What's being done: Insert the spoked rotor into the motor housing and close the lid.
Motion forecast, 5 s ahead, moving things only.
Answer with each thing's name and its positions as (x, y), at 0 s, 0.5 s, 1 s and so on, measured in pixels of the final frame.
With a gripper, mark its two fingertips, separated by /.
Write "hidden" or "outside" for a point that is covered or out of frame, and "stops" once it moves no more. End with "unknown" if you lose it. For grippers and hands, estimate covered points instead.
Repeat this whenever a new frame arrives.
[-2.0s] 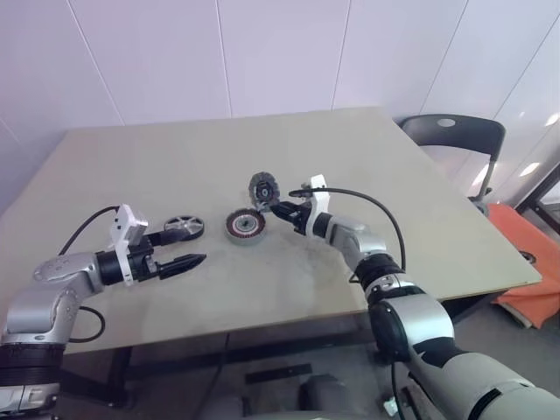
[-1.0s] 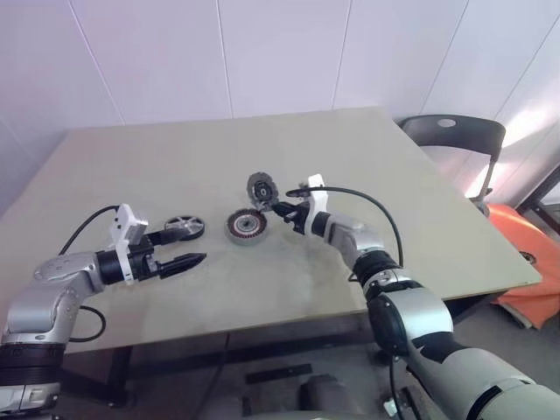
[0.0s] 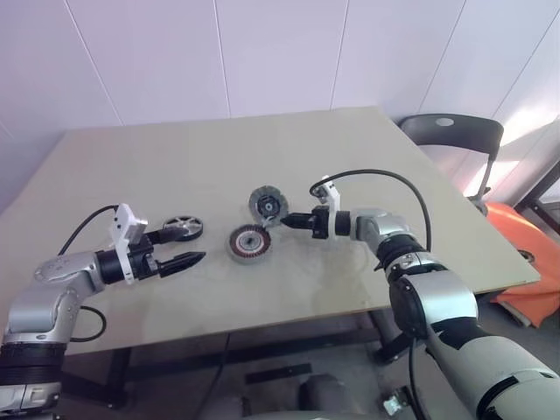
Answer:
round motor housing with copper coils: (249, 244) (250, 262) (263, 259) (267, 251) stops
round dark grey motor lid: (268, 206) (265, 219) (267, 219) (264, 211) stops
right gripper: (283, 218)/(280, 220) (282, 229)/(279, 233) (286, 224)/(283, 228) (284, 215)/(282, 219) (282, 212)/(279, 215) (282, 218)/(278, 225) (280, 224)/(276, 234) (273, 234)/(270, 238) (249, 225)/(247, 228) (263, 237)/(261, 242) (262, 233)/(259, 236)

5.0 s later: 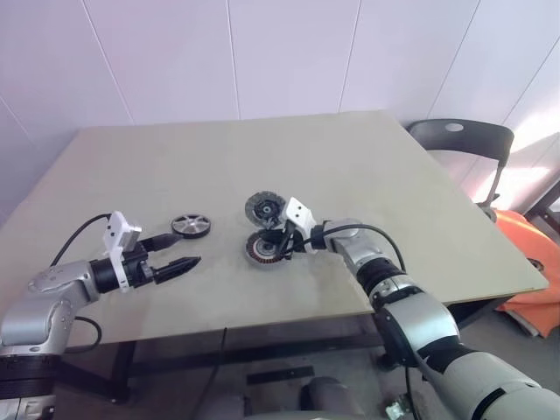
silver spoked rotor: (191, 227) (191, 227) (191, 227) (191, 227) (191, 227) (193, 226) (196, 225) (198, 225) (198, 226) (198, 224) (201, 220)
left gripper: (183, 236)/(201, 258) (182, 235)/(201, 257) (153, 226)/(178, 238) (161, 243)/(187, 245) (165, 240)/(190, 241) (163, 247)/(184, 244) (198, 224)/(209, 226) (199, 221)/(205, 225) (194, 225)/(198, 226) (190, 224)/(194, 226) (191, 218)/(194, 221)
right gripper: (262, 233)/(259, 236) (265, 217)/(263, 220) (270, 218)/(268, 220) (271, 217)/(269, 220) (276, 224)/(274, 228) (274, 226)/(272, 228) (275, 224)/(273, 227) stops

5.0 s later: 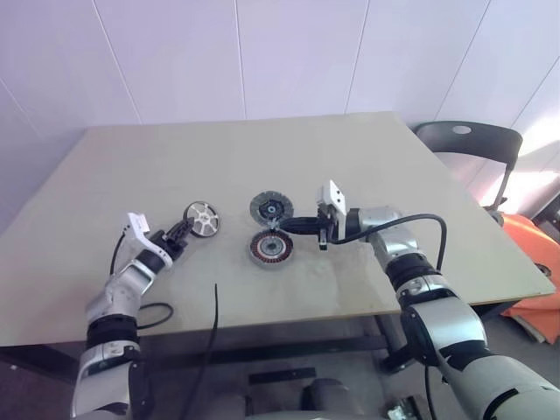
silver spoked rotor: (201, 220) (199, 226) (227, 232) (248, 233) (263, 233) (271, 236) (275, 238) (274, 240) (272, 242) (264, 245) (267, 248)
left gripper: (191, 218)/(194, 221) (185, 223)/(189, 226) (210, 230)/(213, 233) (233, 229)/(235, 232) (248, 229)/(251, 232) (256, 230)/(260, 233) (263, 231)/(267, 234) (263, 231)/(266, 234) (259, 232)/(264, 236) (243, 237)/(248, 241) (167, 229)/(170, 231)
right gripper: (279, 224)/(277, 227) (279, 224)/(277, 227) (290, 218)/(288, 220) (306, 225)/(305, 228) (307, 228)/(306, 229) (307, 230)/(306, 232) (306, 230)/(306, 233) (307, 232)/(306, 234) (305, 232)/(304, 234) (304, 232)/(303, 234) (298, 226)/(297, 228)

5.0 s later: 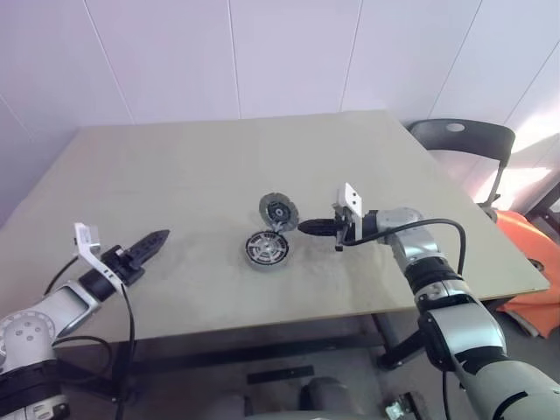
left gripper: (167, 229)/(170, 231) (185, 227)/(195, 230) (197, 241)/(204, 250) (209, 255)/(213, 270) (216, 252)/(220, 267) (218, 252)/(223, 266) (217, 250)/(222, 264) (215, 245)/(220, 258) (212, 240)/(218, 252) (212, 240)/(219, 253) (211, 244)/(218, 258)
right gripper: (298, 226)/(297, 228) (291, 246)/(291, 249) (273, 237)/(272, 239) (255, 228)/(253, 230) (258, 237)/(256, 240) (253, 237)/(251, 240) (257, 235)/(256, 238) (273, 228)/(272, 231) (302, 225)/(301, 227) (297, 230)/(297, 232) (273, 237)/(275, 240)

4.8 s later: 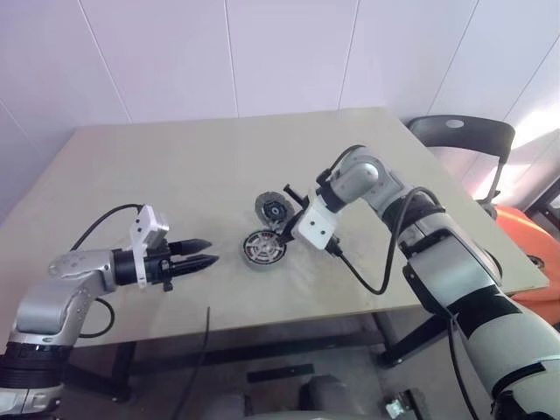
left gripper: (213, 244)/(220, 257) (208, 245)/(216, 258) (208, 247)/(217, 260) (215, 253)/(223, 267) (227, 271)/(233, 288) (224, 267)/(231, 283) stops
right gripper: (278, 239)/(280, 241) (265, 234)/(268, 237) (279, 244)/(281, 247) (270, 247)/(273, 249) (270, 246)/(273, 248) (276, 251)/(279, 254) (278, 253)/(283, 257) (269, 246)/(272, 249) (268, 249)/(271, 252) (271, 253)/(275, 256) (274, 257)/(278, 259)

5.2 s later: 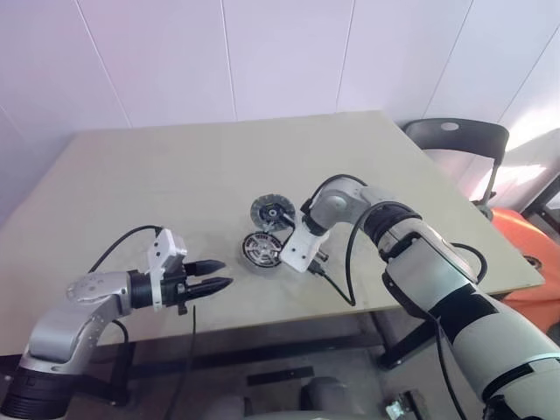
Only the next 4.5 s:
round motor housing with copper coils: (263, 252) (285, 246) (278, 247) (270, 248) (264, 249) (264, 250) (262, 250) (258, 250) (259, 249) (295, 245)
round dark grey motor lid: (273, 213) (302, 213) (298, 213) (293, 213) (290, 213) (287, 213) (284, 214) (287, 216) (291, 217) (318, 220)
silver spoked rotor: (263, 249) (284, 241) (277, 243) (270, 245) (264, 247) (264, 248) (262, 248) (259, 248) (260, 246) (294, 240)
left gripper: (227, 265)/(234, 280) (232, 256)/(239, 271) (233, 258)/(240, 272) (233, 259)/(240, 274) (234, 260)/(241, 274) (234, 257)/(241, 272) (234, 256)/(241, 270) (234, 256)/(241, 270) (235, 255)/(242, 270) (238, 252)/(245, 265)
right gripper: (277, 255)/(282, 259) (295, 250)/(303, 257) (287, 250)/(296, 260) (280, 250)/(288, 262) (275, 248)/(285, 263) (279, 249)/(287, 260) (279, 250)/(286, 258) (275, 252)/(283, 260) (276, 250)/(285, 259) (306, 249)/(314, 255)

